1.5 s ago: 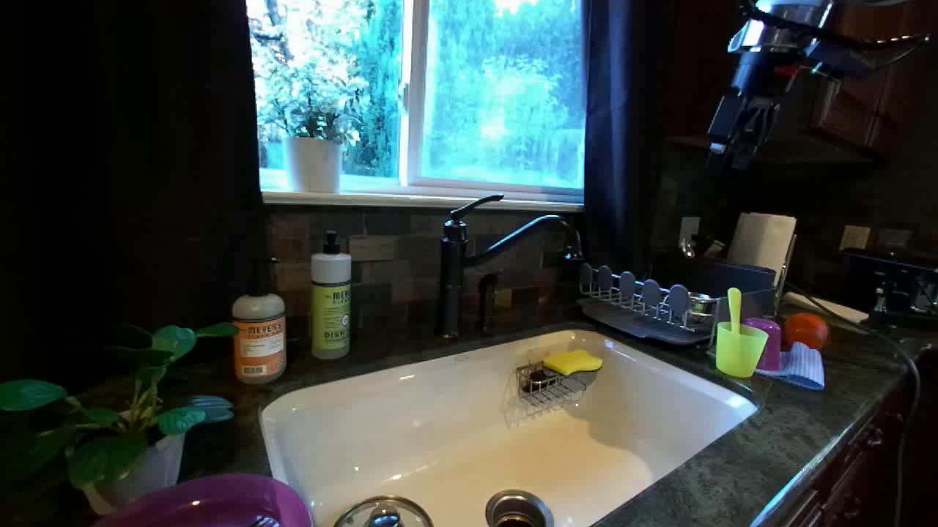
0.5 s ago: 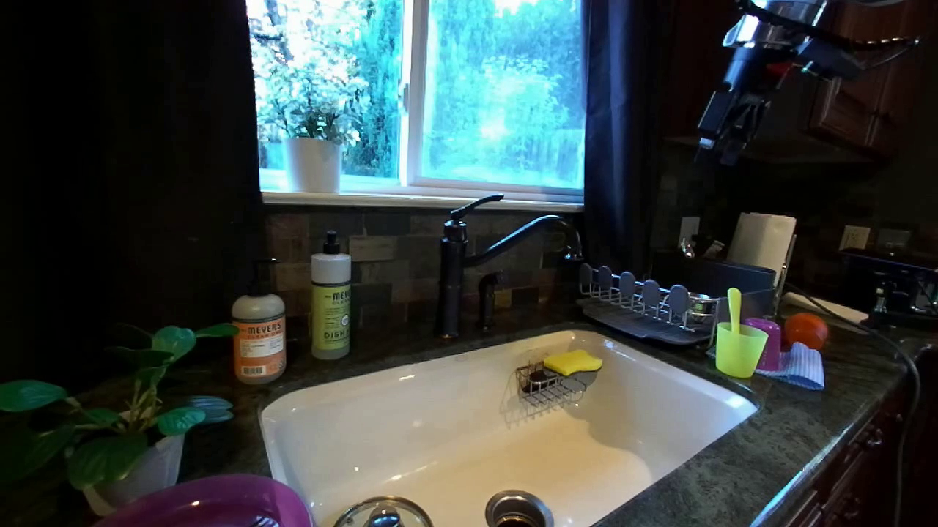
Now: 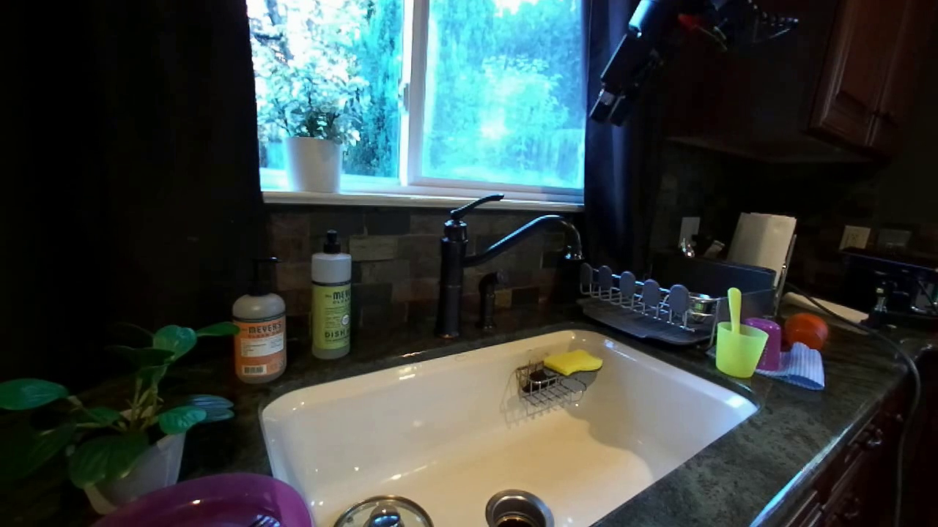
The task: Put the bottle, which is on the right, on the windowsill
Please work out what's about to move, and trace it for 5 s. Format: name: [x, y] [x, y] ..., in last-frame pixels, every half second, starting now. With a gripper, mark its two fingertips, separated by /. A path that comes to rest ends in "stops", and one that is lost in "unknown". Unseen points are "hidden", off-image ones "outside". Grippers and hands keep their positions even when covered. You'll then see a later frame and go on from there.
gripper: [613, 125]/[596, 123] [528, 146]/[517, 147] [509, 142]/[497, 144] [445, 158]/[428, 161] [443, 156]/[426, 159] [443, 156]/[426, 159] [443, 156]/[426, 159] [443, 156]/[426, 159] [441, 162]/[415, 166] [428, 196]/[390, 198] [428, 198]/[390, 201]

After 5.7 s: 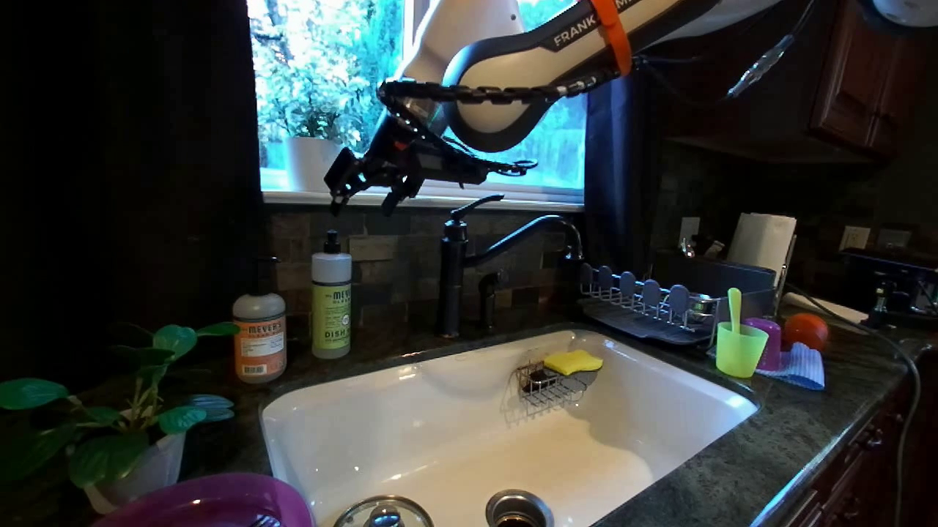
dish soap bottle with green label: [331, 299] [331, 299] [331, 299] [331, 299] [332, 299] [334, 299] [333, 299] [332, 295] [332, 282] [352, 249] [402, 215]
gripper: [383, 213]/[337, 214] [385, 231]/[337, 232] [370, 234]/[328, 235] [362, 239]/[323, 241] [353, 244]/[321, 246] [345, 246]/[330, 248] [345, 246]/[329, 248] [343, 244]/[328, 245] [338, 223]/[323, 224] [362, 197]/[346, 197] [418, 154]/[403, 153]

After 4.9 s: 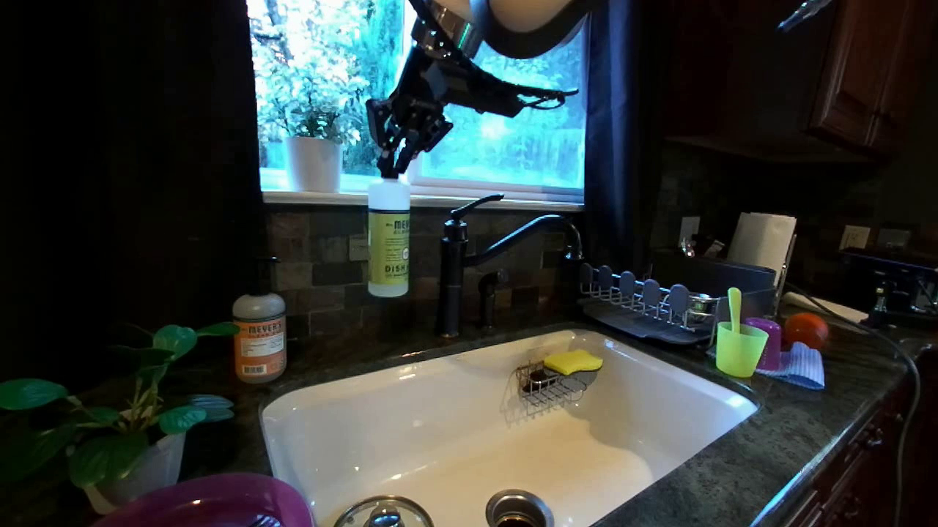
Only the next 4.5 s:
dish soap bottle with green label: [388, 231] [441, 168] [470, 130] [465, 131] [456, 133] [447, 135] [432, 138] [417, 142] stops
gripper: [399, 171]/[384, 170] [469, 102]/[457, 100] [487, 76]/[474, 72] [484, 77]/[472, 73] [480, 84]/[468, 81] [465, 83]/[453, 80] [442, 88]/[431, 86] [430, 93]/[418, 91] [430, 94]/[407, 90] [445, 67]/[406, 58]

